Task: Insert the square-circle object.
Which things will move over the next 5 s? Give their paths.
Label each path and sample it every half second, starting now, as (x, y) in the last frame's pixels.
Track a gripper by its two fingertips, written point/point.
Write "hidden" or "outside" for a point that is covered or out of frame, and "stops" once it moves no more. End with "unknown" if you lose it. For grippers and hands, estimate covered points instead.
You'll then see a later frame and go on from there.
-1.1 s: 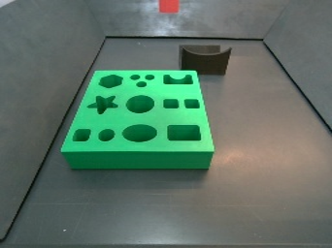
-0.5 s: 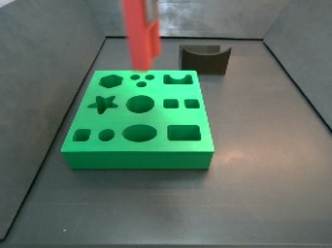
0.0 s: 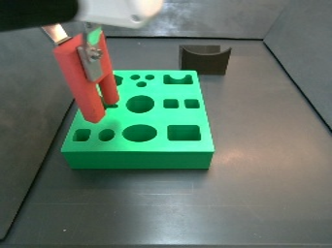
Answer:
red square-circle peg: (88, 76) (86, 81) (84, 95) (81, 103) (80, 106) (81, 107) (83, 108) (79, 119) (78, 124) (78, 128) (82, 137)
green shape-sorter block: (139, 117) (139, 117) (139, 117) (139, 117) (139, 117) (139, 117) (138, 116) (135, 121) (134, 125) (134, 128) (136, 130)
gripper: (99, 75)/(75, 69) (92, 80)/(77, 70) (75, 102)/(71, 87) (66, 110)/(72, 94) (63, 113)/(71, 96) (71, 116)/(79, 100) (69, 114)/(78, 98) (66, 126)/(75, 109) (63, 135)/(74, 118) (63, 137)/(73, 120) (67, 148)/(77, 128)

